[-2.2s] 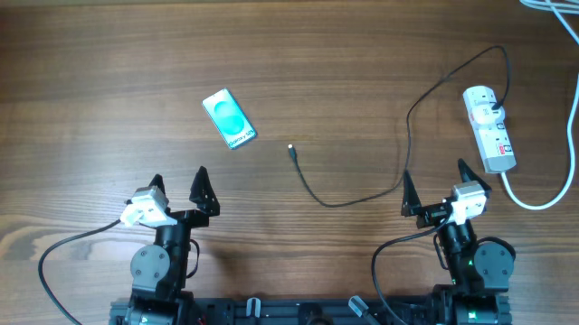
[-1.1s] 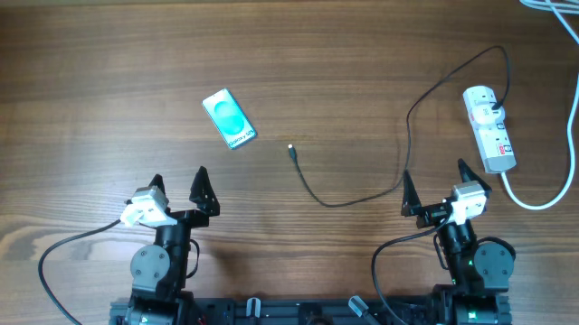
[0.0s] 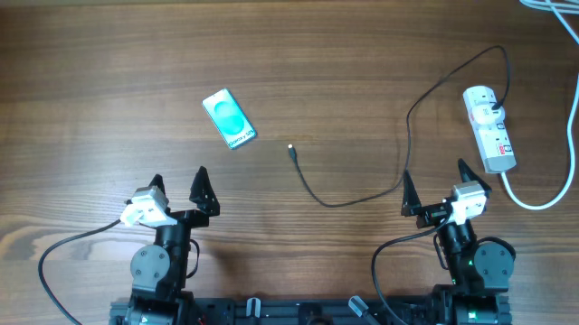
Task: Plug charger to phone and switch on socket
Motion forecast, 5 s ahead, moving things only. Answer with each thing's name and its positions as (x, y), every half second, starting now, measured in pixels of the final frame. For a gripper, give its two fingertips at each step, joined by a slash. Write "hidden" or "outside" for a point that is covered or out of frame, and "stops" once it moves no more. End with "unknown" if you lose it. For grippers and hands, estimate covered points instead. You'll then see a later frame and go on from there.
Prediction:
robot's left gripper: (160, 176)/(201, 168) (160, 176)/(201, 168) (160, 176)/(201, 168) (159, 176)/(200, 168) (164, 176)/(206, 171) (181, 105)/(232, 99) (211, 79)/(255, 69) (209, 115)/(247, 98) (213, 129)/(249, 112) (215, 135)/(250, 118) (229, 141)/(256, 131)

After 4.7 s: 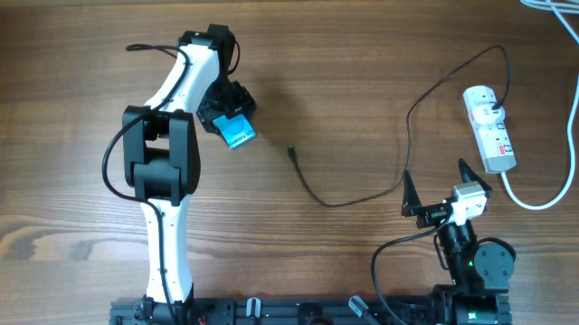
blue-screen Galaxy phone: (229, 118) (244, 124) (245, 125) (245, 125) (245, 125) (245, 125) (243, 126) (243, 126) (250, 130) (260, 135) (287, 152)
robot's left gripper: (220, 133)/(248, 120) (238, 150)/(268, 142) (234, 136)/(270, 123) (227, 128)/(259, 116) (229, 132)/(265, 121) (231, 132)/(265, 118) (225, 137)/(261, 121) (228, 135)/(255, 122) (240, 134)/(264, 124) (252, 141)/(276, 129) (273, 150)/(301, 141)
robot's right gripper: (407, 172)/(457, 161) (407, 172)/(457, 161) (407, 172)/(457, 161) (407, 172)/(457, 161) (407, 172)/(457, 161) (407, 172)/(457, 161) (407, 172)/(457, 161) (407, 172)/(457, 161) (399, 174)/(447, 157) (378, 128)/(407, 116) (309, 151)/(327, 153)

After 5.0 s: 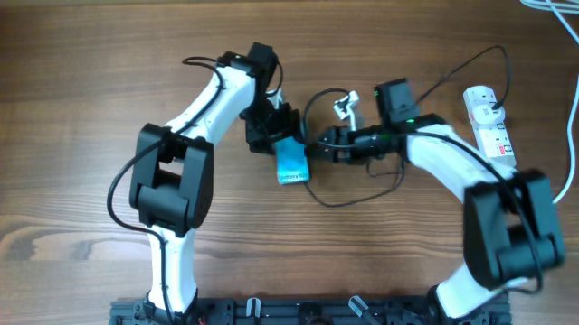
blue-screen Galaxy phone: (289, 154) (294, 152) (296, 152) (296, 152) (288, 153) (284, 154) (285, 154) (285, 155) (284, 157) (280, 128) (280, 104)
robot's left gripper: (275, 151)/(303, 142) (271, 150)/(306, 140) (277, 154)/(318, 148) (275, 156)/(311, 149) (277, 158)/(306, 153) (269, 158)/(295, 149) (274, 159)/(301, 152) (276, 161)/(304, 154) (278, 162)/(307, 156) (269, 139)/(303, 131) (273, 98)/(301, 94)
robot's right gripper: (306, 152)/(324, 155) (303, 162)/(324, 168) (333, 152)/(364, 158) (335, 156)/(367, 162) (332, 159)/(364, 164) (306, 158)/(335, 160) (278, 167)/(297, 169) (284, 163)/(290, 167) (290, 167)/(290, 167) (284, 149)/(284, 149) (285, 127)/(284, 127)

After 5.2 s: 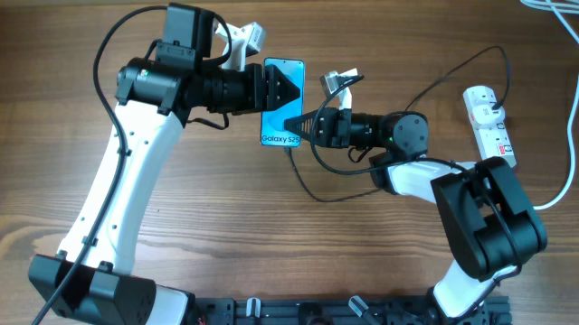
blue-screen Galaxy phone: (282, 102) (289, 107) (292, 115) (298, 114) (301, 109) (299, 104) (291, 99) (287, 94) (288, 93) (275, 100) (236, 123)
robot's left gripper: (276, 96)/(298, 93) (286, 99)/(301, 98) (286, 110)/(301, 110) (296, 106)/(308, 107) (307, 107)/(322, 108) (321, 103)/(327, 104) (313, 98)/(320, 97) (305, 92)/(311, 90) (300, 88)/(305, 87) (300, 86)/(300, 86) (239, 117)/(241, 117)
robot's right gripper: (285, 126)/(285, 126) (287, 135)/(287, 135) (289, 142)/(288, 142) (294, 138)/(294, 138) (297, 133)/(297, 133) (295, 130)/(295, 130) (285, 127)/(285, 127) (286, 121)/(285, 121) (287, 119)/(287, 119) (288, 117)/(287, 117) (299, 122)/(299, 134)

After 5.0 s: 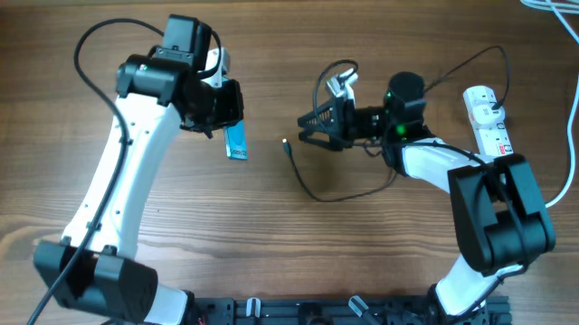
blue-screen Galaxy phone: (233, 125) (254, 157) (258, 164) (258, 168) (243, 147) (222, 116) (215, 124) stops
robot's left gripper: (237, 117)/(238, 117) (255, 151)/(257, 151) (258, 162)/(260, 162) (255, 167)/(259, 166) (255, 163)/(256, 163) (222, 111)/(223, 110) (223, 122)/(223, 121) stops
robot's right gripper: (299, 125)/(300, 138) (302, 160)/(323, 167) (298, 158)/(322, 163) (298, 158)/(322, 163) (305, 161)/(326, 164) (294, 168)/(318, 156) (308, 190)/(317, 185) (344, 210)/(358, 201) (320, 173)/(352, 166) (328, 172)/(341, 169) (331, 170)/(334, 169)

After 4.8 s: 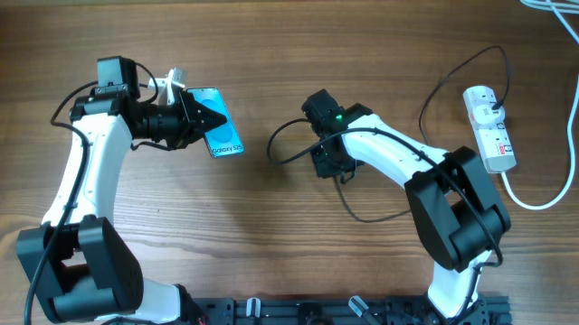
blue-screen Galaxy phone: (215, 123) (215, 123) (215, 123) (215, 123) (215, 121) (218, 119) (222, 116) (225, 113) (217, 115) (225, 113) (250, 108)
black charger cable plug: hidden hidden hidden hidden hidden hidden hidden (289, 196) (270, 193) (260, 187) (266, 178)
robot's left gripper: (223, 121)/(224, 120) (223, 121)/(224, 120) (223, 121)/(224, 120) (223, 121)/(224, 120) (223, 121)/(224, 120) (223, 118)/(223, 117) (225, 107)/(225, 106) (235, 111)/(236, 110) (227, 116)/(227, 115) (220, 104)/(220, 103) (260, 107)/(260, 107)
robot's right gripper: (330, 170)/(334, 169) (329, 171)/(335, 169) (327, 174)/(338, 171) (330, 176)/(338, 173) (329, 174)/(337, 172) (330, 168)/(331, 167) (309, 172)/(310, 172) (298, 209)/(298, 208) (277, 223)/(277, 223) (267, 199)/(268, 199) (271, 190)/(271, 190)

